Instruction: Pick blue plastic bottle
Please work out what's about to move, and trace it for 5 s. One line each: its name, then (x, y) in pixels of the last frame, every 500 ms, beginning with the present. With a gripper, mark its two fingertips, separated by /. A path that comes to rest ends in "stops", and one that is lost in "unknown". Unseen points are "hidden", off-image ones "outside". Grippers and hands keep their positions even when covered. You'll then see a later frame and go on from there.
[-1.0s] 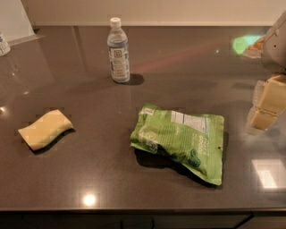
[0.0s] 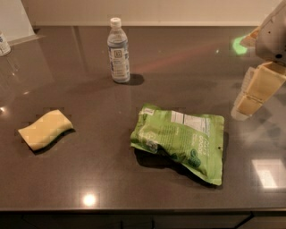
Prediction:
robot gripper: (237, 116)/(241, 43) (215, 97)/(232, 33) (191, 85)/(212, 30) (168, 79)/(192, 31) (151, 70)/(177, 30) (137, 63)/(166, 29) (131, 59)/(160, 28) (118, 61)/(146, 30) (110, 62)/(137, 32) (109, 57)/(129, 33) (109, 50)/(122, 37)

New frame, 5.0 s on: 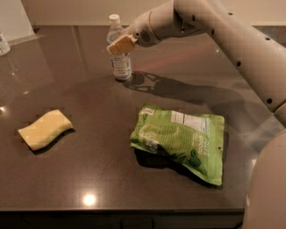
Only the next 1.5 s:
clear plastic bottle with blue label: (119, 50) (119, 43) (119, 36) (118, 31)
robot gripper: (109, 50)/(122, 37) (109, 43)/(122, 28) (109, 35)/(122, 20) (109, 30)/(122, 14)

